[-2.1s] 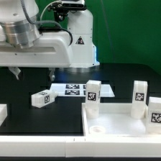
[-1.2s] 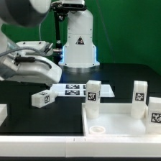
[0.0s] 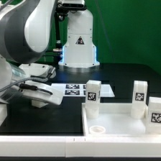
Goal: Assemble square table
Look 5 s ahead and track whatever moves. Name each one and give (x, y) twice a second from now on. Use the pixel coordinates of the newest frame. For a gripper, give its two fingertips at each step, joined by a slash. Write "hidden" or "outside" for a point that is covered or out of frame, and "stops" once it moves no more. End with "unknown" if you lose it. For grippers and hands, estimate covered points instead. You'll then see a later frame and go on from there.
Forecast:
white table leg: (44, 98) (45, 94) (47, 86) (49, 76) (46, 79) (93, 84) (90, 86) (97, 96) (98, 104) (99, 111) (99, 112)
gripper: (34, 97)/(52, 100) (38, 97)/(47, 99) (38, 72)/(48, 72) (40, 74)/(51, 74) (39, 74)/(53, 73) (75, 76)/(90, 77) (82, 76)/(98, 77) (91, 86)/(106, 87) (91, 95)/(106, 96) (93, 103)/(108, 104) (93, 104)/(108, 105)

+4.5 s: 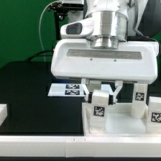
gripper: (93, 103)/(108, 104) (93, 104)/(108, 105) (84, 103)/(116, 106) (84, 93)/(120, 93) (84, 103)/(119, 104) (92, 103)/(108, 104) (93, 103)/(104, 107) (97, 102)/(100, 107) (93, 99)/(109, 110) (87, 100)/(118, 108) (81, 100)/(116, 102)

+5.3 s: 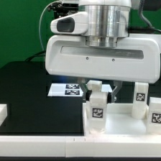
white table leg: (98, 113) (97, 112) (96, 113) (100, 113) (108, 112) (110, 112) (110, 112) (109, 112) (109, 112) (109, 111) (103, 110)
gripper: (88, 100)/(110, 102) (94, 100)/(106, 104) (93, 101)/(101, 105) (92, 100)/(102, 106) (89, 101)/(105, 108) (84, 101)/(105, 108) (90, 99)/(120, 105) (92, 100)/(127, 107) (93, 102)/(127, 107) (94, 105)/(128, 110) (99, 106)/(115, 109)

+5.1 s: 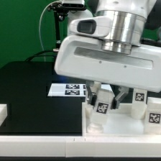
white table leg: (102, 110) (91, 113) (93, 114) (95, 113) stops
white square tabletop: (121, 120) (115, 120) (119, 120) (122, 120) stops
gripper: (96, 105)/(111, 108) (85, 108)/(99, 111) (83, 111)/(94, 114) (87, 110)/(91, 114) (91, 108)/(90, 111) (87, 99)/(105, 103) (73, 95)/(100, 98) (71, 96)/(103, 98) (74, 92)/(108, 90) (74, 95)/(109, 92) (78, 106)/(113, 105)

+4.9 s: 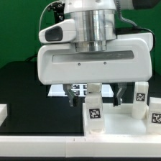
white table leg: (95, 114) (95, 114) (97, 114) (98, 114) (100, 114) (100, 114) (100, 114) (100, 114) (99, 114) (98, 115) (98, 115)
gripper: (78, 106)/(113, 105) (87, 106)/(102, 106) (89, 105)/(100, 108) (92, 105)/(98, 109) (89, 103)/(101, 112) (92, 104)/(102, 113) (89, 105)/(116, 112) (83, 107)/(118, 109) (92, 108)/(109, 109) (92, 107)/(103, 111) (93, 107)/(98, 111)

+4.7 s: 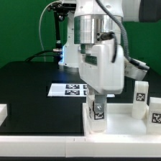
gripper: (94, 107)/(98, 111) (84, 106)/(100, 113) (78, 107)/(106, 112) (82, 106)/(116, 108) (91, 107)/(107, 109) (94, 106)/(102, 110) (102, 106)/(101, 109) (94, 105)/(112, 112) (87, 105)/(117, 111) (92, 106)/(112, 110) (98, 106)/(105, 111)

